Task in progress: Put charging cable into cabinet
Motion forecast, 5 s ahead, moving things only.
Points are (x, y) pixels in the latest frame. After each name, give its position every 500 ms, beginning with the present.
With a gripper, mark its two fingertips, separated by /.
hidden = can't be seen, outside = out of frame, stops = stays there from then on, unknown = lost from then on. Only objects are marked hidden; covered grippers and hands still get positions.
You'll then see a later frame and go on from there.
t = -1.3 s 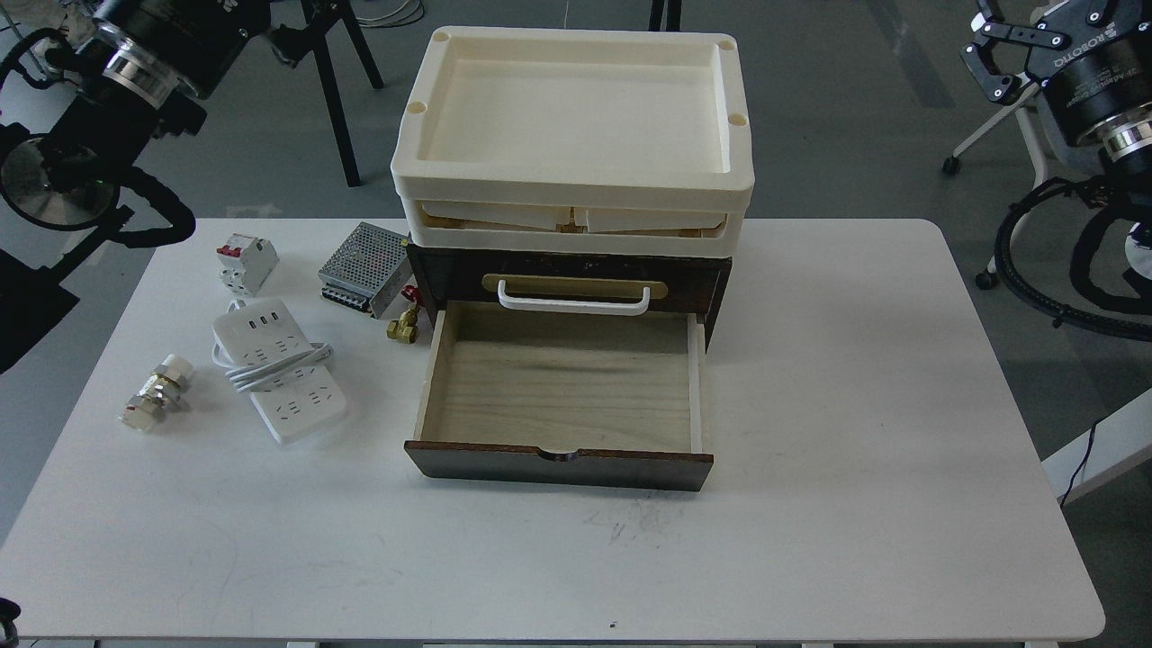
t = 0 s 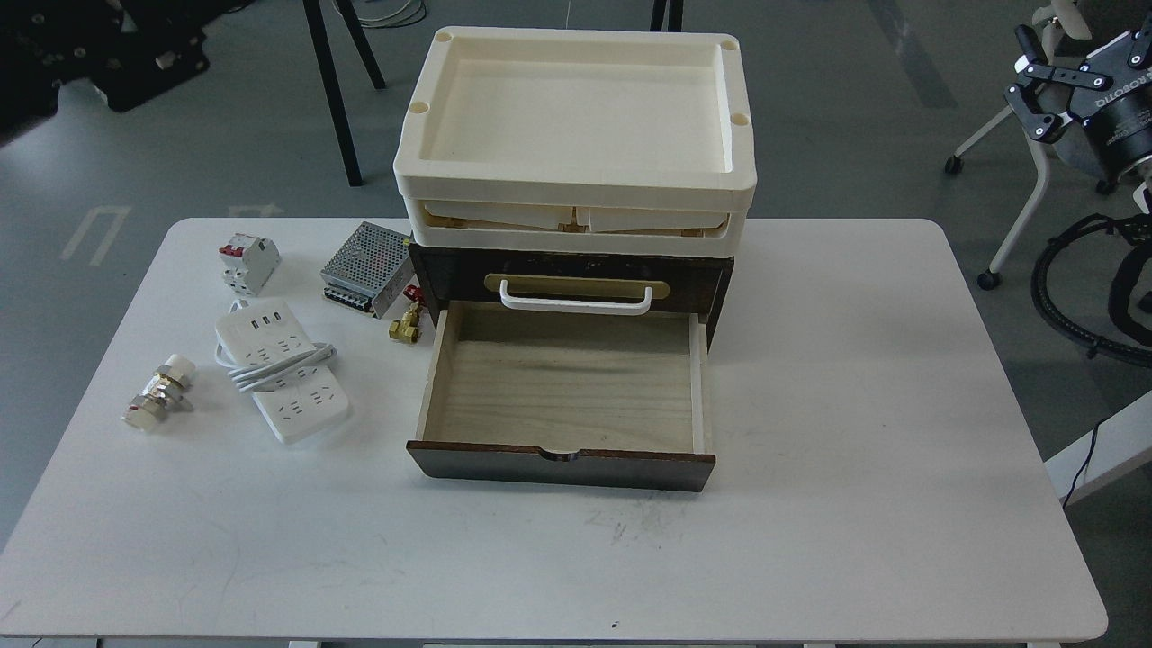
white power strip with wrapped cable: (281, 369) (281, 369) (281, 369) (281, 369) (283, 368) (284, 327) (409, 327) (510, 357) (523, 363) (536, 374) (580, 409)
robot's left gripper: outside (266, 326)/(210, 302) (300, 357)/(248, 321) (297, 373)/(264, 348) (289, 352)/(287, 349) (288, 317)/(288, 317) (332, 293)/(332, 293) (493, 315)/(492, 315) (489, 317)/(488, 318) (509, 342)/(497, 359) (497, 324)/(478, 363)
robot's right gripper: outside/(1034, 24) (1129, 27)/(1034, 95) (1130, 45)/(1035, 111) (1130, 55)/(1037, 120) (1128, 74)/(1035, 139) (1138, 77)/(1046, 142) outside/(1059, 135) outside/(1074, 135) stops

